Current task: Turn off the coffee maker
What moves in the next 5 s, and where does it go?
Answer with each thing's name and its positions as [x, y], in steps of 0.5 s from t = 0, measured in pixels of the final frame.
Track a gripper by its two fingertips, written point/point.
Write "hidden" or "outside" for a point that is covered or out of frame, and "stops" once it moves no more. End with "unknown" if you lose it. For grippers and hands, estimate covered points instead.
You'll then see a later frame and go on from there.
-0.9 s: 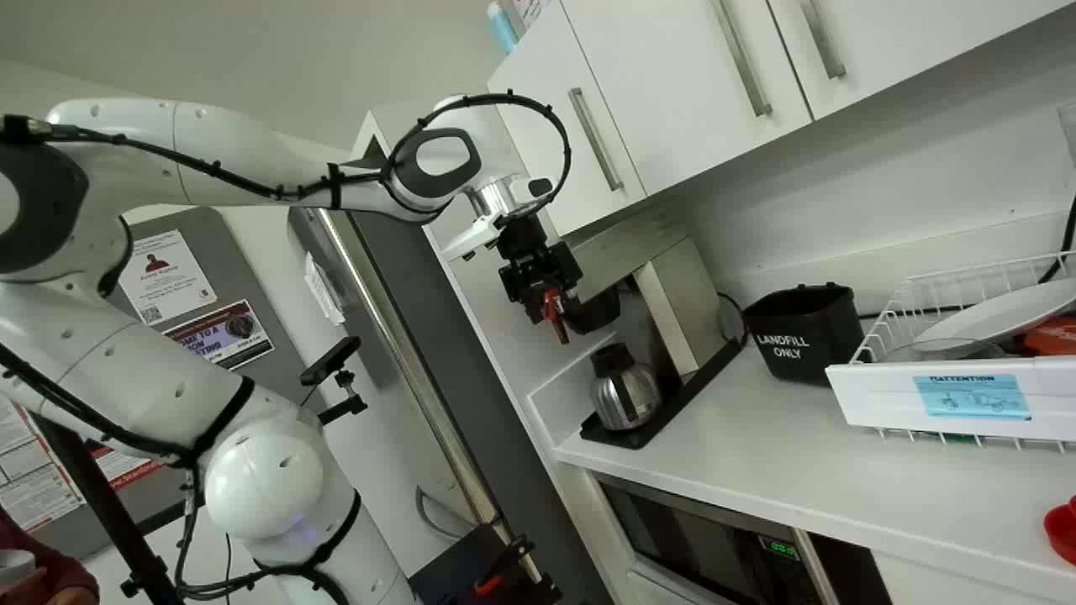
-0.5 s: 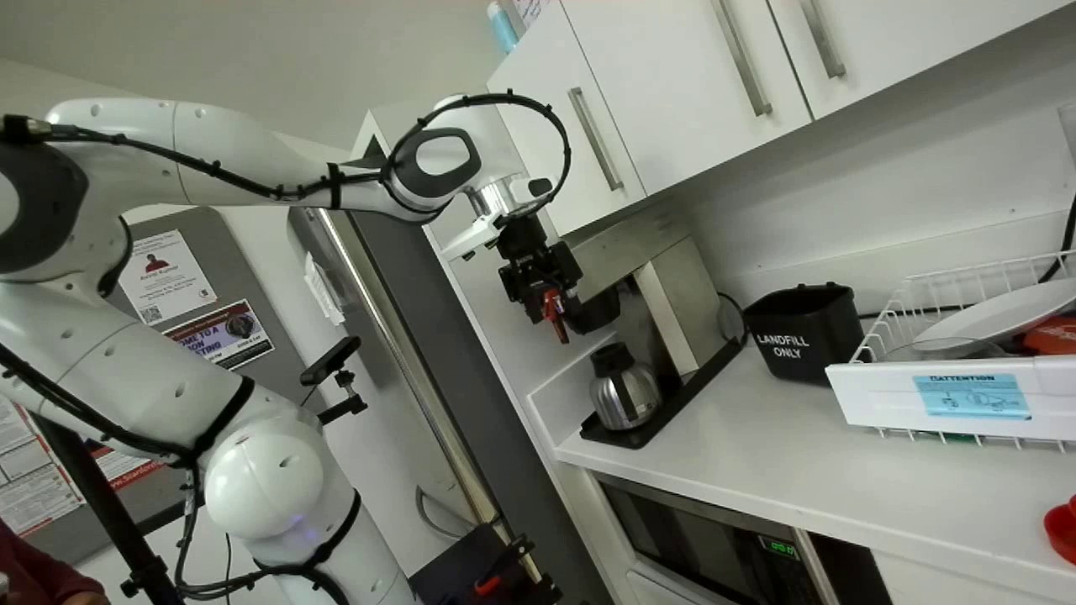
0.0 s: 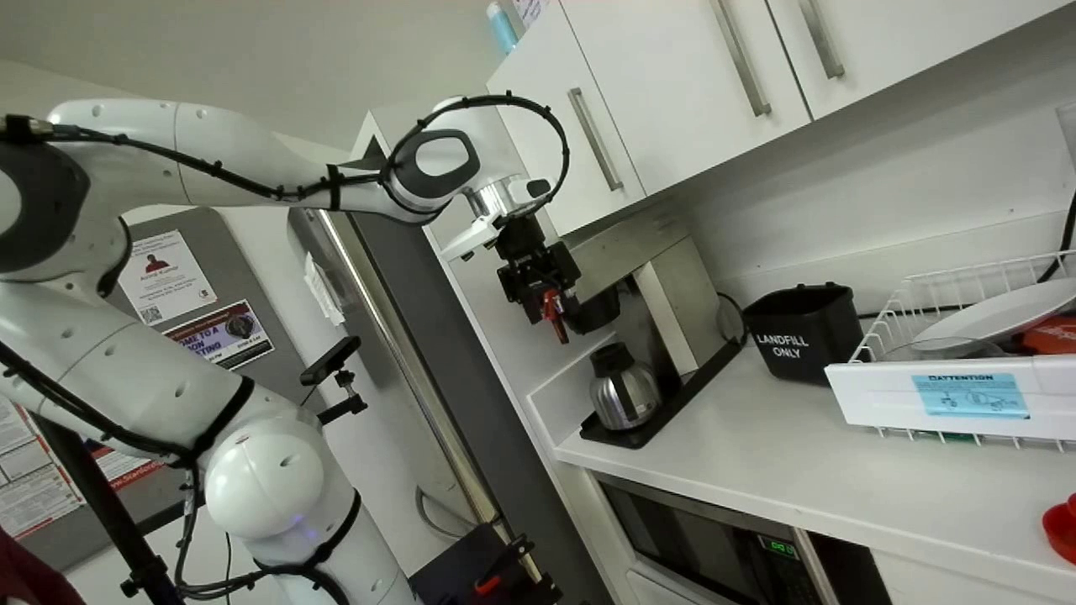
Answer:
gripper: [576, 311]/[540, 321] [515, 313]/[486, 325] [493, 308]/[465, 321] [477, 316]/[454, 326] [474, 317]/[455, 322] [484, 324]/[473, 328] [495, 322]/[494, 323] [507, 318]/[507, 318] [511, 314]/[511, 314] [525, 309]/[525, 309] [530, 308]/[530, 308]

